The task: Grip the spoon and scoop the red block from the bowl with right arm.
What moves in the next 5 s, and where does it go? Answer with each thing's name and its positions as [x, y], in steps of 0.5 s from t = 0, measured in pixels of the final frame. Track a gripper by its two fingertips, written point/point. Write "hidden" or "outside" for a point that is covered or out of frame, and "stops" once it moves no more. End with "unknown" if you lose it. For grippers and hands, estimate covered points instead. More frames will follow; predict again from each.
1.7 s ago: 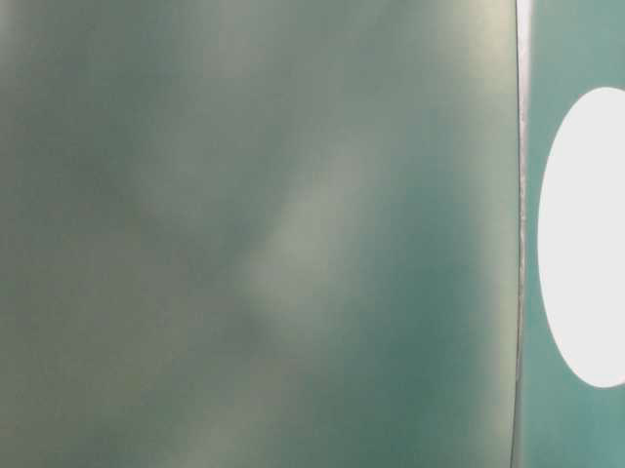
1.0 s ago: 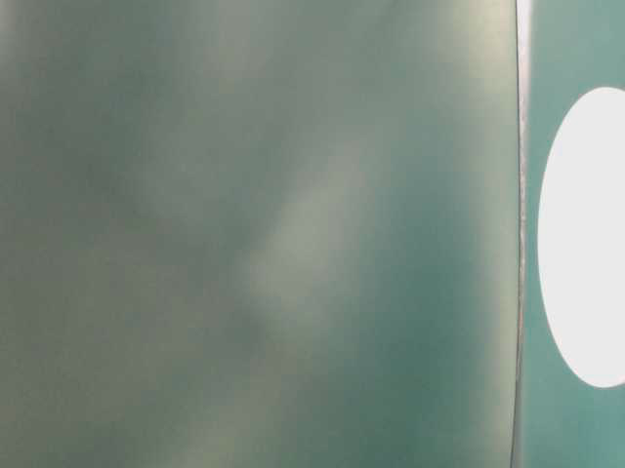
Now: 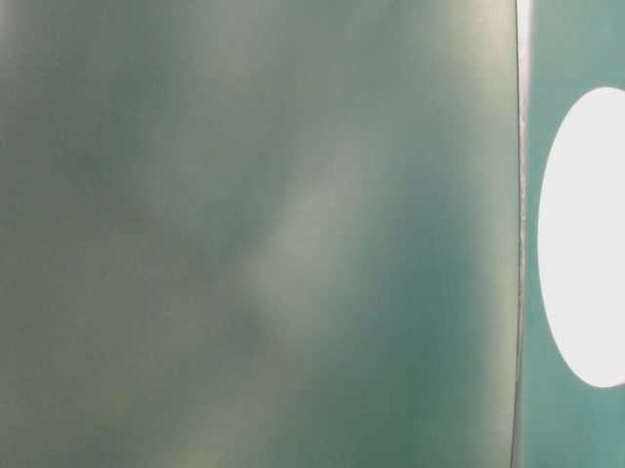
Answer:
red plastic spoon: hidden hidden hidden [602, 31] [480, 69] [401, 101] [422, 114] [482, 116] [541, 118] [579, 122] [577, 149]
robot's right gripper: outside outside outside outside outside outside/[373, 17] [373, 53]/[388, 64] [468, 101]/[466, 114] [536, 118]/[523, 132] [568, 119]/[553, 127] [573, 137]/[556, 143]

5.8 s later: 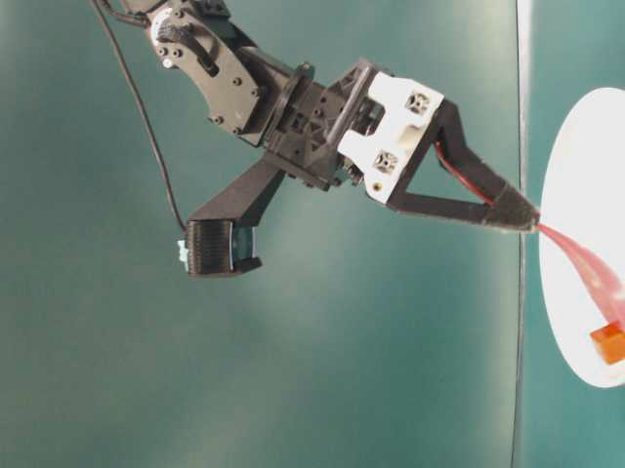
red plastic spoon: [555, 240] [547, 248] [534, 236] [488, 222] [433, 185] [414, 172] [405, 172] [383, 167] [358, 160] [363, 156] [370, 151]
small red block: [610, 343] [601, 333] [580, 321] [510, 315] [444, 262] [426, 249] [416, 252] [394, 247] [370, 241] [376, 238] [383, 233]
robot's right gripper: [526, 226]/[513, 223] [515, 240]/[503, 235] [502, 220]/[492, 216] [464, 201]/[458, 195] [405, 155]/[411, 150] [379, 134]/[391, 132] [379, 134]/[387, 135] [339, 135]/[351, 137] [328, 120]/[342, 125] [334, 117]/[338, 127] [347, 109]/[346, 122]

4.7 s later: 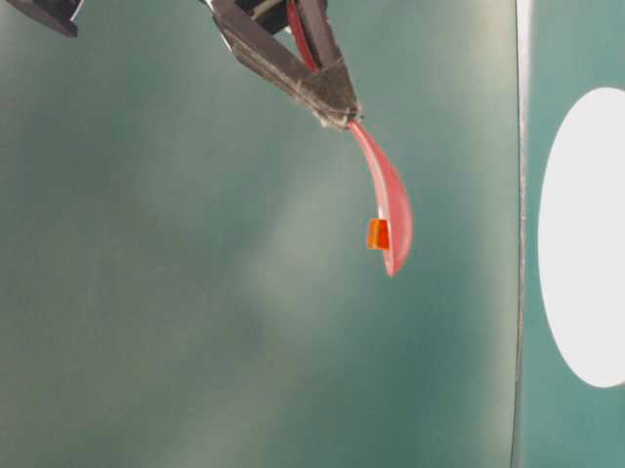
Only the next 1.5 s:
red plastic spoon: [368, 152] [371, 150] [363, 156] [356, 161]
small red block: [381, 235] [384, 232] [373, 238] [365, 242]
robot's right gripper: [344, 111]/[344, 124] [347, 109]/[346, 122] [341, 113]/[341, 126] [331, 119]/[331, 131]

